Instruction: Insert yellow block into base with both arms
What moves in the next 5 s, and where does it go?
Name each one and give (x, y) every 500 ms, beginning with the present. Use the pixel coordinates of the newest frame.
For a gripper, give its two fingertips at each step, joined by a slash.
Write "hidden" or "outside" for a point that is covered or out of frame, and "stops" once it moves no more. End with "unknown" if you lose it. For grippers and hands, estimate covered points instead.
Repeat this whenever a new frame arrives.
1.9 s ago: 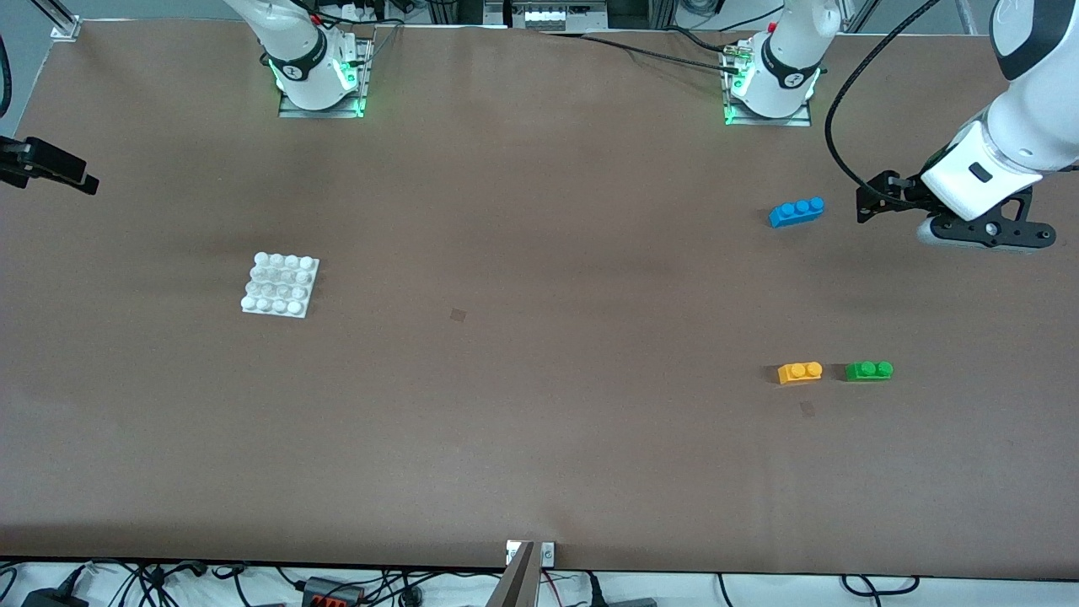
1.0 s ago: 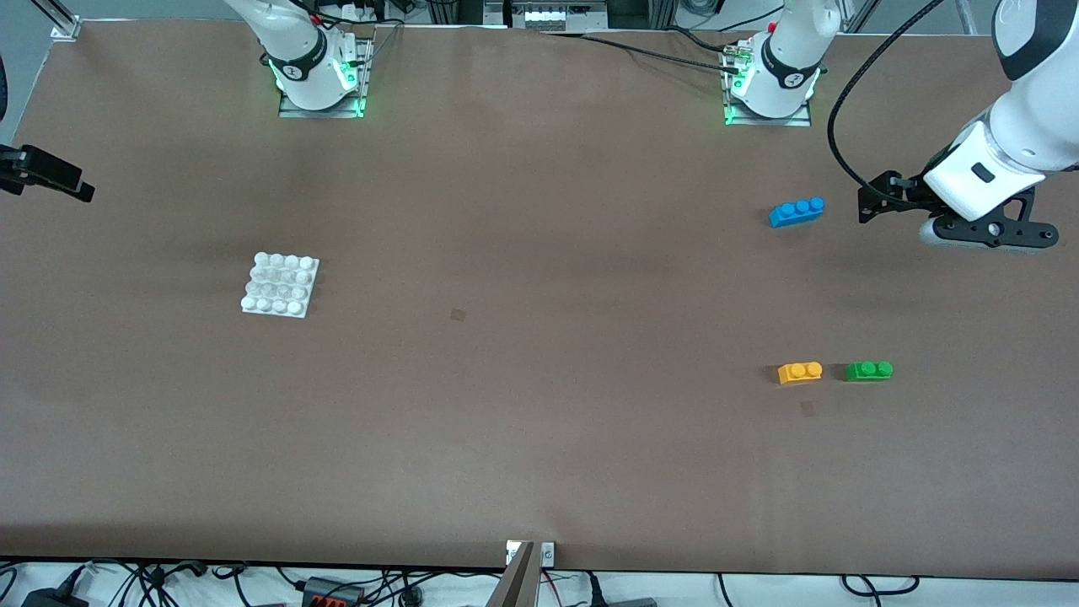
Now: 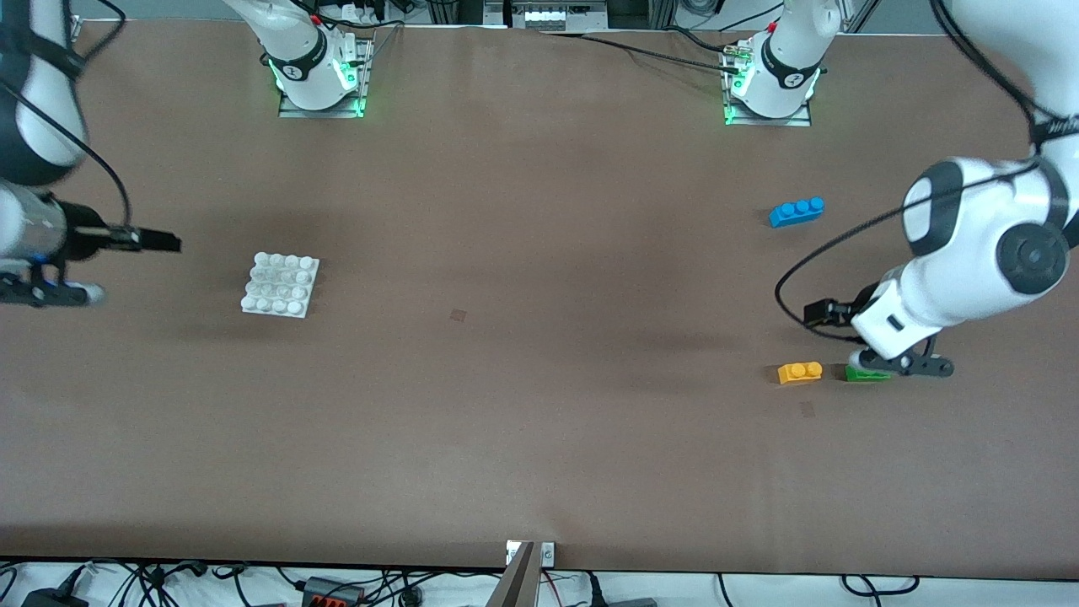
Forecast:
white studded base: (280, 285) (280, 285) (280, 285) (280, 285) (280, 285) (305, 285) (393, 285) (482, 285) (535, 284) (549, 282) (561, 280)
robot's left gripper: (808, 324)/(860, 329) (794, 373)/(842, 376) (790, 375)/(837, 379) (788, 374)/(835, 378) (785, 371)/(831, 374) (778, 374)/(822, 376) stops
robot's right gripper: (120, 241)/(174, 244) (202, 285)/(247, 288) (227, 275)/(268, 277) (233, 276)/(270, 278) (247, 283)/(274, 283) (271, 285)/(297, 284) (338, 292)/(364, 286) (444, 290)/(471, 288) (525, 280)/(556, 278) (506, 274)/(550, 272) (375, 265)/(429, 268)

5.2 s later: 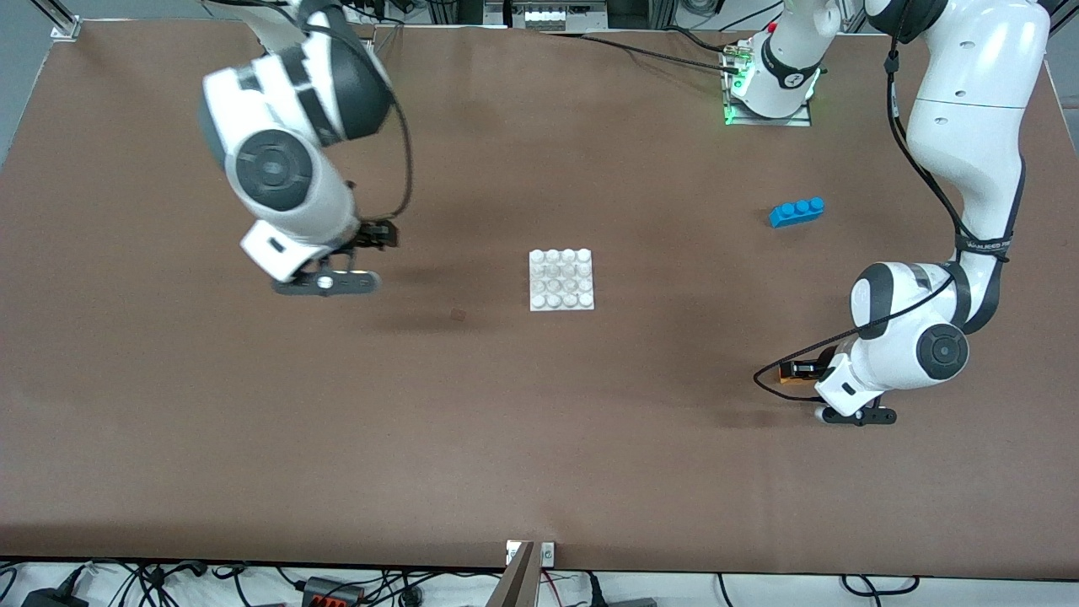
yellow block: (801, 373) (799, 372) (789, 366) (773, 355) (704, 335) (649, 322) hidden hidden hidden hidden hidden
robot's left gripper: (783, 374)/(816, 374) (783, 374)/(814, 374) (775, 369)/(806, 369) (755, 357)/(787, 358) (688, 335)/(722, 335) (642, 323)/(675, 323) (579, 307)/(611, 306) (549, 267)/(581, 272) stops
robot's right gripper: (315, 244)/(374, 244) (149, 222)/(214, 215) (33, 189)/(101, 186) (56, 175)/(124, 171) (57, 173)/(125, 173) (61, 174)/(128, 173) (66, 174)/(133, 173) stops

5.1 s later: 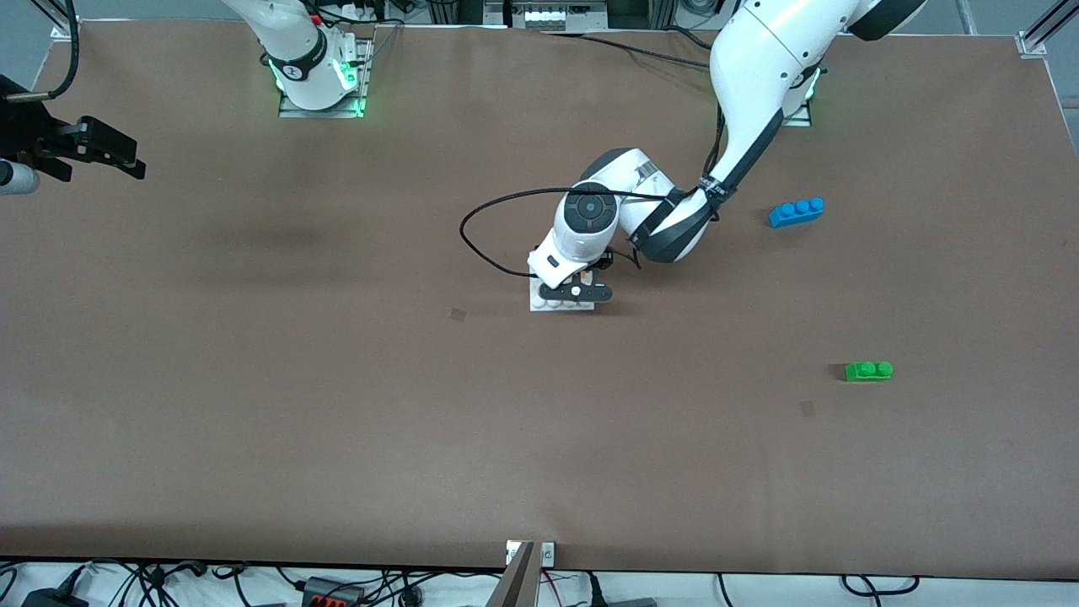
robot's left gripper: (552, 266)/(583, 268) (548, 269)/(579, 271) (547, 270)/(578, 271) (545, 269)/(576, 270) (546, 265)/(577, 266) (547, 266)/(577, 267) (544, 270)/(587, 272) (602, 303)/(651, 296) (764, 300)/(820, 294) (862, 254)/(925, 245) (844, 249)/(908, 242)
robot's right gripper: (72, 175)/(139, 172) (72, 175)/(139, 172) (72, 175)/(139, 172) (72, 175)/(139, 172) (72, 175)/(139, 172) (72, 175)/(139, 172) (72, 175)/(139, 172) (72, 175)/(139, 172) (52, 209)/(123, 208) (61, 211)/(123, 222) (61, 195)/(124, 205)

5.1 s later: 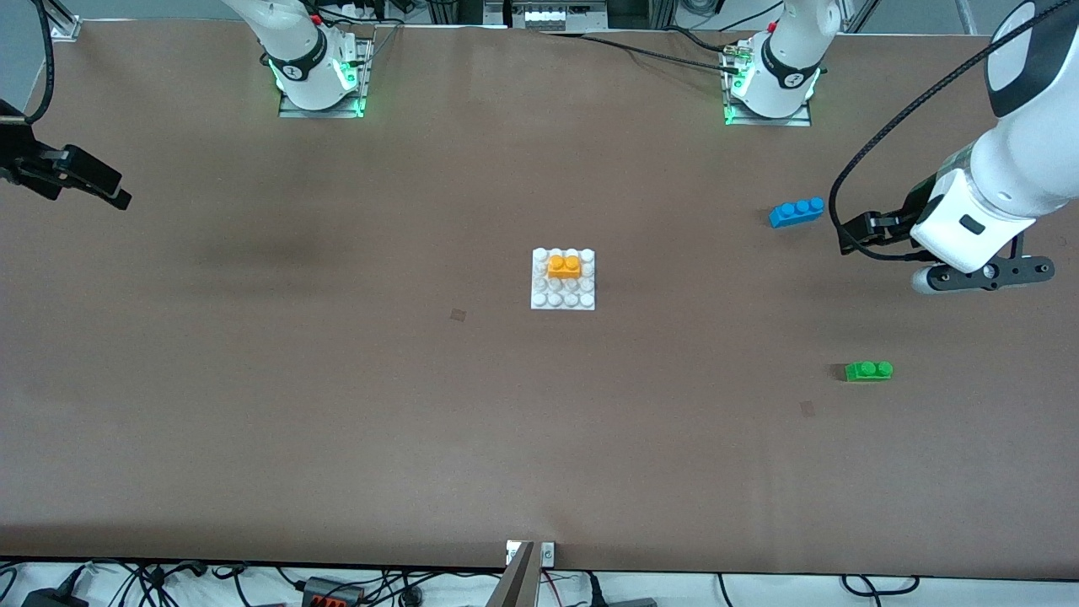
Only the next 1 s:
robot's right gripper: (59, 194)/(123, 203) (45, 205)/(115, 208) (44, 213)/(114, 216)

